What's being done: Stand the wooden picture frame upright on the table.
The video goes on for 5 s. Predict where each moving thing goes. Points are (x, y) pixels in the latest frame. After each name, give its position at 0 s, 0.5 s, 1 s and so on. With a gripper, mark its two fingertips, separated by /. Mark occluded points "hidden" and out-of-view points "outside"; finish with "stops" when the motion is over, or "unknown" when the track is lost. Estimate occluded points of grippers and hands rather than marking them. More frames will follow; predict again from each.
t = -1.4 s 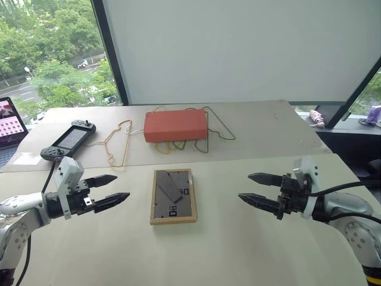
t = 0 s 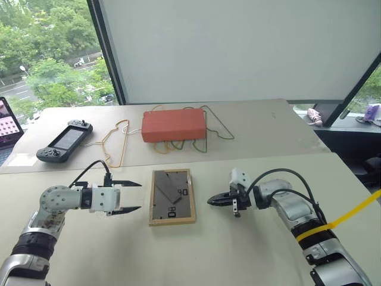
wooden picture frame: (172, 196) (172, 195) (174, 190) (177, 188) (176, 189) (176, 191) (177, 195) (178, 200) (177, 202) (176, 200) (176, 194)
left gripper: (142, 185)/(142, 207) (150, 183)/(147, 209) (165, 181)/(160, 204) (175, 184)/(169, 199) (176, 188)/(171, 197) (176, 191)/(173, 196) (177, 197)/(174, 201) (179, 204)/(176, 207) (177, 205)/(175, 209) (177, 203)/(174, 207) (177, 198)/(174, 202)
right gripper: (208, 201)/(207, 203) (200, 203)/(199, 205) (188, 203)/(188, 205) (191, 199)/(191, 201) (205, 181)/(205, 183) (218, 163)/(218, 165) (207, 170)/(203, 176) (192, 176)/(185, 189) (193, 174)/(183, 187) (192, 171)/(183, 184) (199, 168)/(191, 182)

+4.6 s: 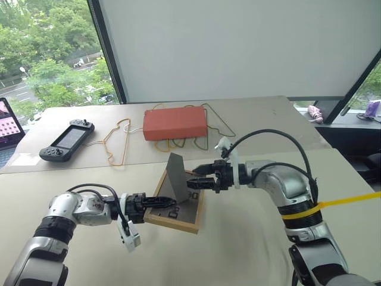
wooden picture frame: (176, 200) (176, 193) (175, 191) (174, 189) (173, 180) (173, 177) (204, 122) (198, 174) (201, 180) (204, 182) (204, 182)
left gripper: (177, 202)/(174, 206) (177, 197)/(174, 201) (176, 195)/(173, 199) (176, 192)/(173, 198) (173, 183)/(171, 189) (173, 178)/(174, 196) (163, 187)/(171, 211) (166, 189)/(174, 212) (167, 187)/(175, 211) (149, 186)/(163, 203) (124, 189)/(144, 192)
right gripper: (192, 170)/(183, 183) (201, 167)/(193, 182) (200, 172)/(197, 191) (191, 179)/(192, 200) (186, 182)/(188, 188) (187, 178)/(188, 185) (213, 138)/(218, 126) (211, 167)/(208, 169) (212, 176)/(209, 185) (236, 180)/(227, 188) (273, 187)/(253, 189)

